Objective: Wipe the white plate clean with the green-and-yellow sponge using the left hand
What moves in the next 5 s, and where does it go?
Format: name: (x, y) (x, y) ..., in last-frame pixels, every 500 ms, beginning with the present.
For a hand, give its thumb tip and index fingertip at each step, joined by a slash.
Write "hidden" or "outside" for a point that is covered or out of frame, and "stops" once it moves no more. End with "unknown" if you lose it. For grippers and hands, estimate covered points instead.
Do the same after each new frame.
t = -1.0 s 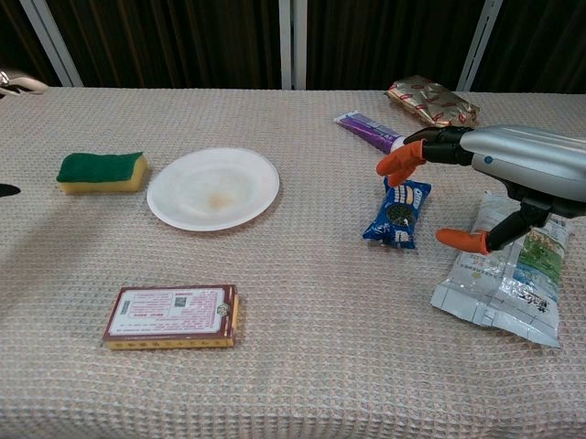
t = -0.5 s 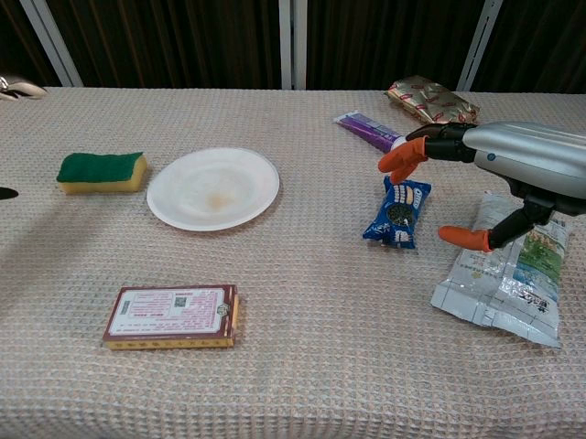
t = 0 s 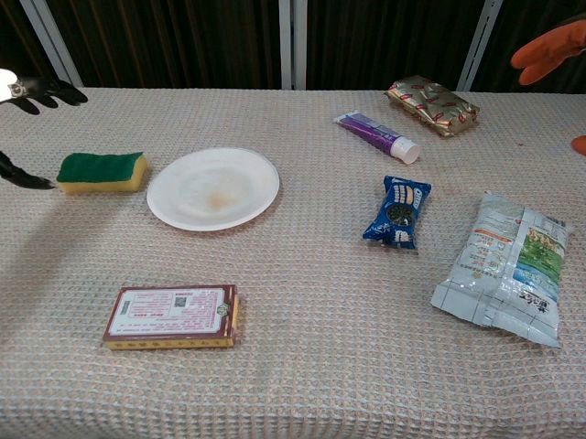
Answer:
green-and-yellow sponge: (102, 172) (102, 172) (101, 172) (107, 170) (144, 165) (181, 175) (196, 179) (201, 168) (206, 173) (207, 176) (189, 171)
left robot hand: (53, 187)/(87, 100) (102, 191)/(126, 125) (115, 191)/(129, 148) (118, 184)/(126, 152) (155, 181)/(164, 150) (183, 192)/(203, 164) (191, 197)/(215, 170) (195, 183)/(221, 158) (196, 186)/(225, 162) (195, 189)/(225, 165) (177, 184)/(207, 160)

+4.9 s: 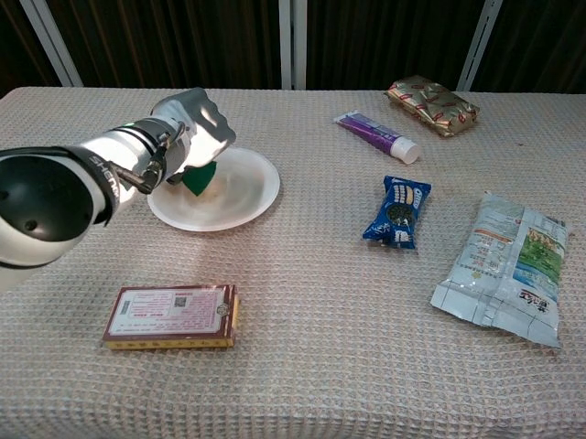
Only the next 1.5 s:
green-and-yellow sponge: (186, 169) (201, 177) (151, 154) (106, 157)
left robot hand: (174, 182)/(204, 158) (187, 191)/(220, 167) (147, 170)/(172, 143) (113, 166)/(133, 127)

